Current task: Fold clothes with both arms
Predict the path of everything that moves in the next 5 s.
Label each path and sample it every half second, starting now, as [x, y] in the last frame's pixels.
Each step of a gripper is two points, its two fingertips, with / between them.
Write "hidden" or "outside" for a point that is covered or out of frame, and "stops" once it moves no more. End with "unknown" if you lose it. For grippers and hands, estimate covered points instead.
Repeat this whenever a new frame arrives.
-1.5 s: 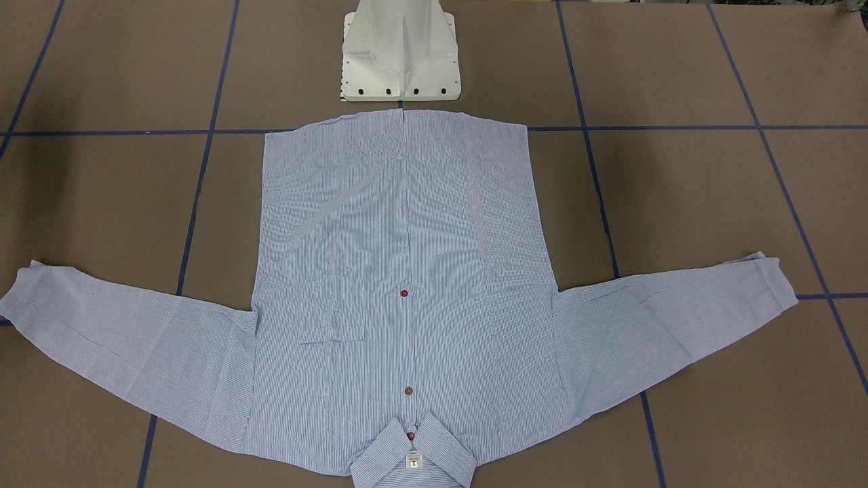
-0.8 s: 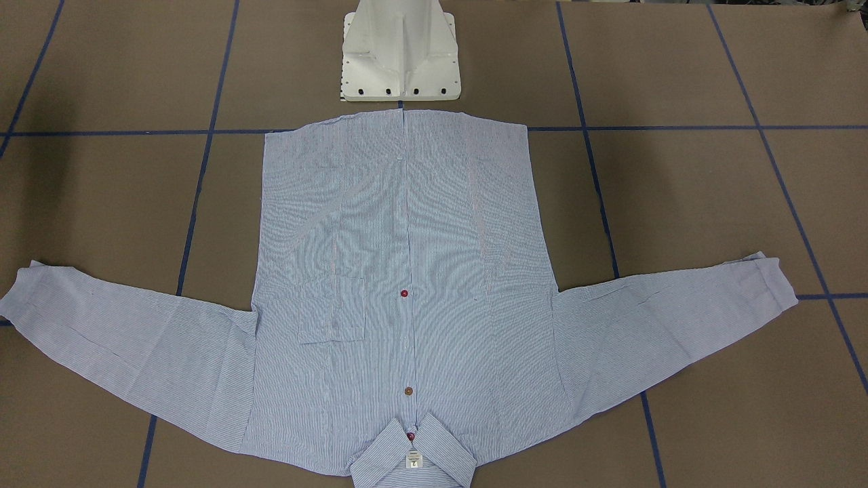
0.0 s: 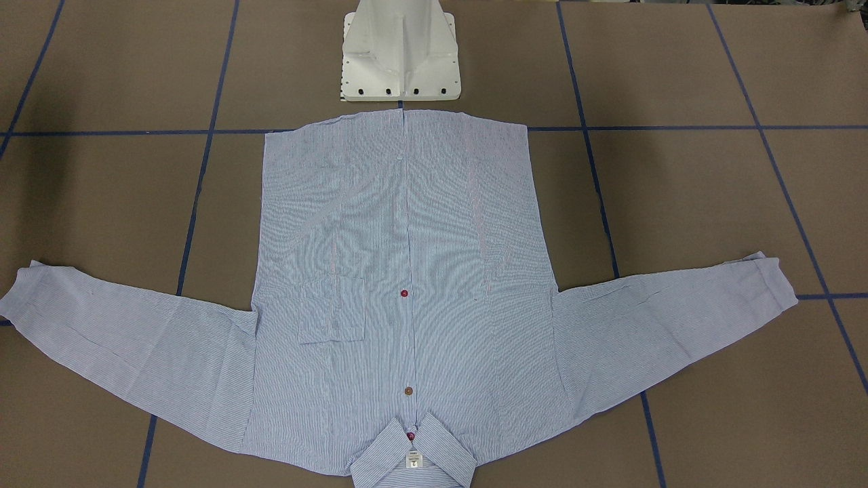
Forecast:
light blue striped shirt: [404, 305] [404, 305] [404, 305] [404, 305] [404, 305] [405, 305] [405, 305] [413, 305] [425, 304] [435, 303] [443, 301]
robot's right gripper: outside outside [32, 280]/outside [43, 280]/[14, 266] [43, 281]/[21, 268] [44, 279]/[27, 269] [44, 268]/[44, 268] [67, 272]/[66, 272] [188, 302]/[187, 302] [341, 314]/[341, 314] [434, 296]/[434, 296]

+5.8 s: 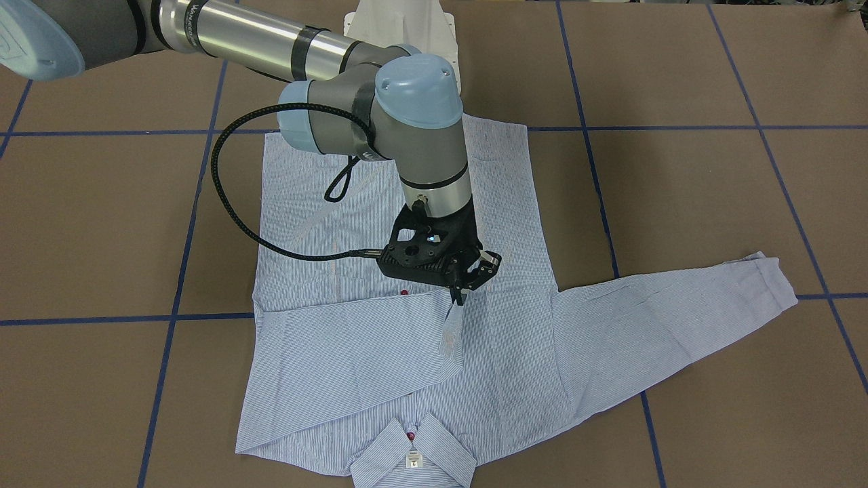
robot's left gripper: outside outside outside/[848, 221] [864, 284]/[815, 267] [816, 285]/[775, 277] [806, 271]/[774, 267] [800, 270]/[775, 266] [793, 271]/[768, 266] [787, 270]/[765, 266] [780, 269]/[766, 267] [775, 268]/[771, 268]
robot's right gripper: [461, 301]/[460, 301] [492, 306]/[461, 300] [510, 300]/[452, 288] [461, 309]/[406, 297] [428, 298]/[375, 287] [416, 293]/[363, 284] [413, 294]/[361, 284] stops

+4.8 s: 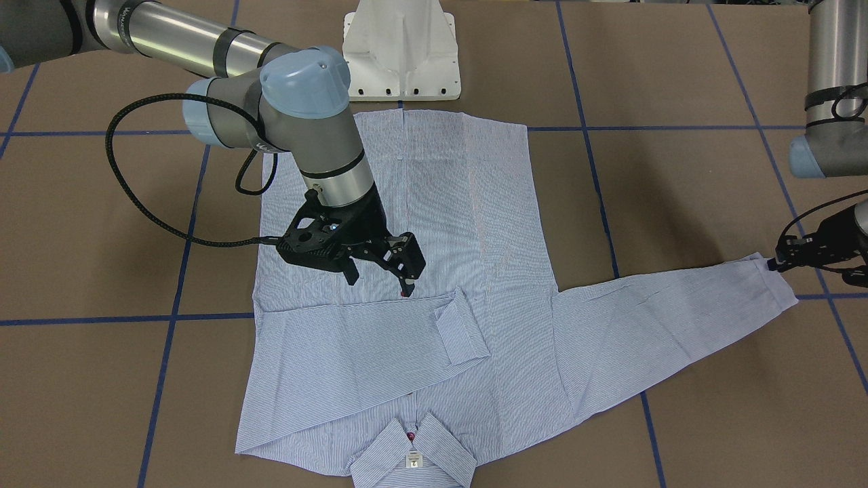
robot's left gripper: [777, 269]/[768, 267] [772, 268]/[772, 268] [772, 271]/[767, 270] [773, 266]/[760, 264] [777, 259]/[765, 259] [777, 259]/[765, 259] [776, 261]/[763, 262] [776, 262]/[763, 262] [772, 263]/[766, 263] [768, 265]/[768, 265] [753, 294]/[753, 294]
robot's right gripper: [408, 294]/[357, 283] [407, 293]/[356, 283] [406, 292]/[355, 282] [406, 290]/[355, 280] [408, 286]/[358, 277] [409, 285]/[359, 276] [409, 285]/[359, 276] [410, 285]/[360, 275] [409, 283]/[359, 274] [407, 282]/[357, 272] [370, 265]/[321, 259]

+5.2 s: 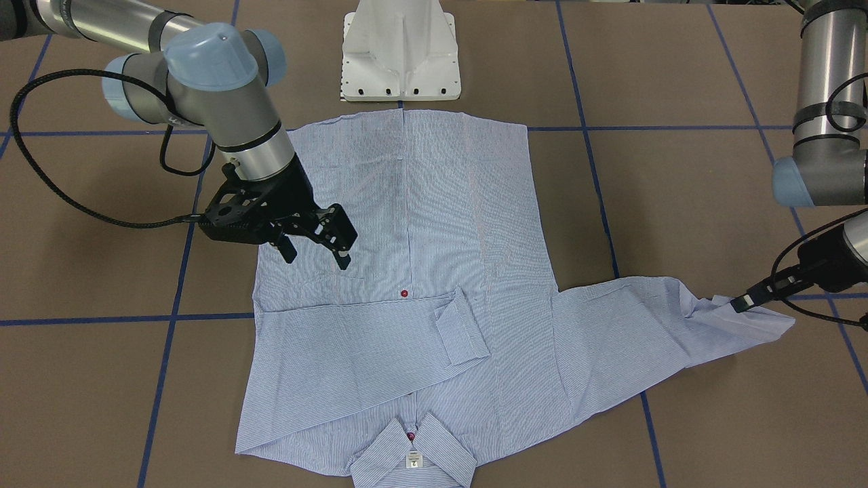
light blue striped shirt: [441, 301] [430, 300] [419, 299] [412, 298] stops
robot's left gripper: [733, 307]/[733, 307] [626, 302]/[626, 302] [507, 292]/[506, 292] [398, 283]/[398, 283] [348, 272]/[347, 272] [330, 262]/[330, 262] [320, 255]/[320, 255] [315, 263]/[306, 264] [323, 257]/[286, 260] [395, 229]/[360, 222] [449, 221]/[416, 209]
robot's right gripper: [344, 267]/[294, 262] [263, 292]/[212, 284] [159, 301]/[106, 294] [111, 301]/[57, 294] [101, 299]/[47, 293] [101, 299]/[47, 292] [100, 299]/[47, 292] [100, 299]/[47, 292] [127, 284]/[77, 276] [221, 239]/[178, 228] [278, 178]/[246, 165]

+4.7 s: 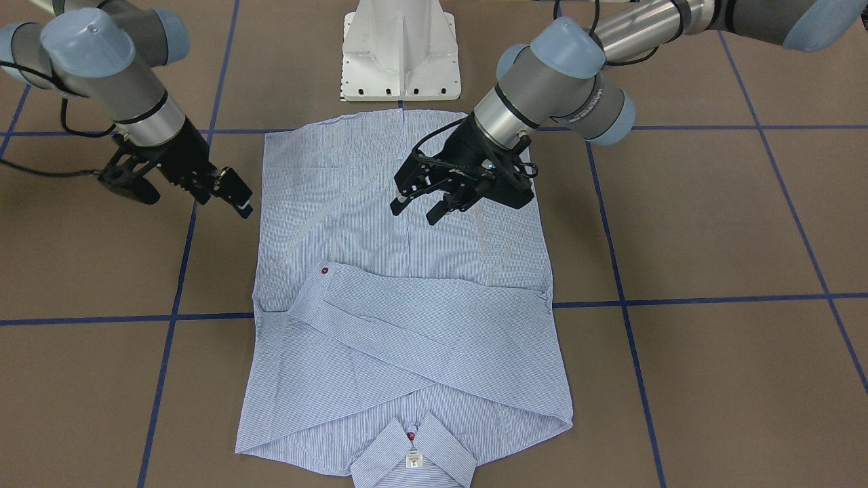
robot's left gripper: [426, 222]/[393, 212] [450, 219]/[417, 206] [451, 218]/[417, 205] [452, 220]/[418, 206] [454, 220]/[420, 207] [455, 220]/[421, 207] [458, 221]/[424, 208] [462, 221]/[429, 208] [482, 207]/[451, 194] [537, 166]/[510, 159] [551, 141]/[526, 139]
robot's right gripper: [248, 215]/[210, 202] [290, 162]/[261, 149] [282, 147]/[256, 132] [280, 146]/[258, 131] [281, 146]/[259, 131] [281, 146]/[261, 132] [281, 145]/[263, 132] [274, 141]/[271, 139] [275, 134]/[274, 134] [277, 122]/[277, 122] [277, 120]/[276, 119]

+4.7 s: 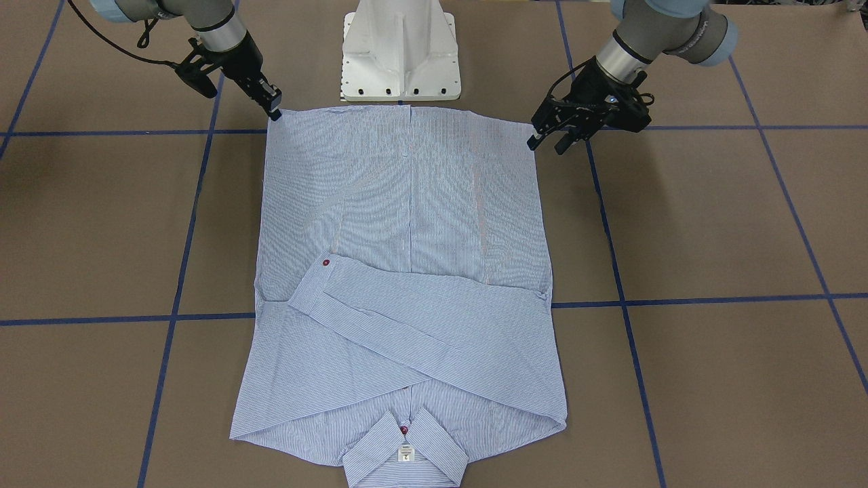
robot's left gripper: [553, 154]/[528, 149] [542, 135]/[518, 134] [533, 130]/[508, 133] [534, 129]/[510, 133] [534, 129]/[512, 132] [531, 128]/[513, 132] [534, 127]/[515, 130] [538, 126]/[520, 130] [536, 126]/[518, 129] [534, 126]/[519, 130] [526, 127]/[525, 127]

